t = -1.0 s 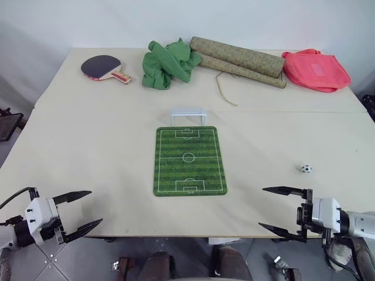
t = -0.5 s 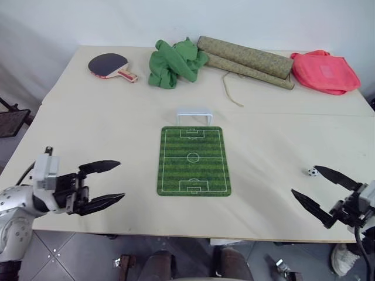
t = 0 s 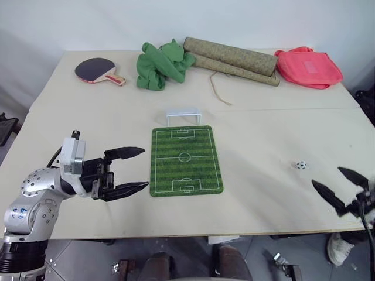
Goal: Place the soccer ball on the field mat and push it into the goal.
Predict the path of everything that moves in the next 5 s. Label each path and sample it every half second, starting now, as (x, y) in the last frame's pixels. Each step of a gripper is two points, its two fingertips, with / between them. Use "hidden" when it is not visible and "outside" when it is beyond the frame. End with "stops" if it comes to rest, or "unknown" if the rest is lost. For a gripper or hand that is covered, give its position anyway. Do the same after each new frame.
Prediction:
small soccer ball: (301, 165) (309, 169) (281, 164) (228, 165) (196, 178) (183, 182) (185, 187) (186, 188) (185, 188) (179, 172) (169, 126)
left gripper: (145, 150)/(149, 183) (145, 150)/(150, 183) (138, 156)/(143, 187) (127, 167)/(133, 196) (125, 173)/(131, 203) (124, 174)/(131, 204) (122, 174)/(129, 203) (122, 173)/(129, 203) (124, 179)/(128, 211) (124, 171)/(132, 201) (108, 152)/(124, 171)
right gripper: (337, 167)/(311, 180) (318, 158)/(296, 167) (275, 158)/(270, 164) (220, 159)/(220, 169) (188, 175)/(188, 184) (175, 179)/(178, 188) (173, 170)/(175, 196) (175, 164)/(180, 197) (180, 210)/(180, 213) (177, 174)/(177, 177) (179, 171)/(179, 173)

